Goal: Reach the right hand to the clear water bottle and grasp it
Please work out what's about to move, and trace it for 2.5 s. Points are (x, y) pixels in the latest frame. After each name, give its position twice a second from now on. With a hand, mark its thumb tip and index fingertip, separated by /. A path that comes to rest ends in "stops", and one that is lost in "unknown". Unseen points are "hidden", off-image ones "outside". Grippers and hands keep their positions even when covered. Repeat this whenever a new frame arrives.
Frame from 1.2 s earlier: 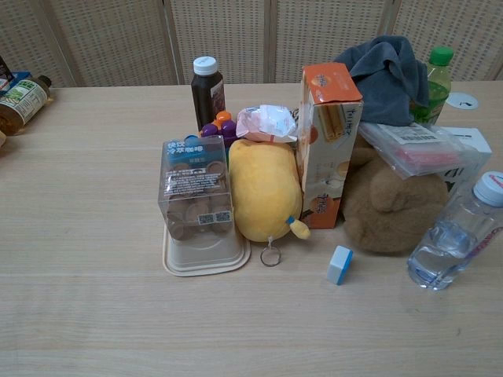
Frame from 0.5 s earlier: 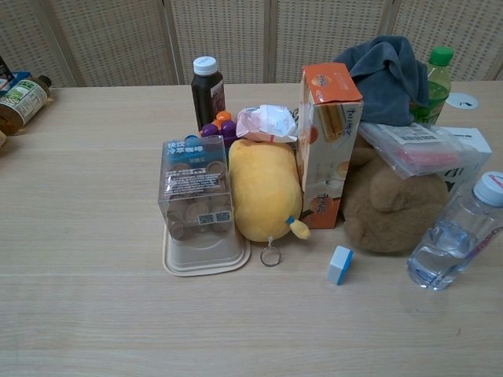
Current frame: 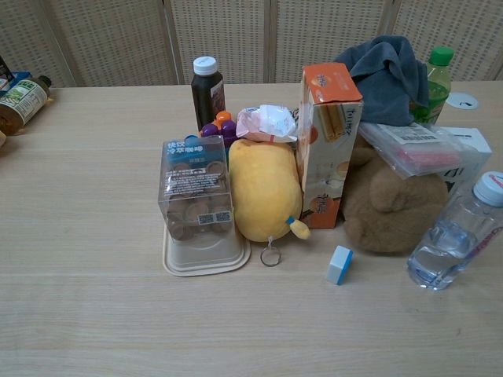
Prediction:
clear water bottle: (459, 233) (459, 233) (459, 233) (461, 239) (467, 249) (467, 198)
right robot hand: outside outside (477, 261)/(468, 158) (458, 244)/(453, 161) (459, 230)/(461, 191) (473, 153)/(482, 135)

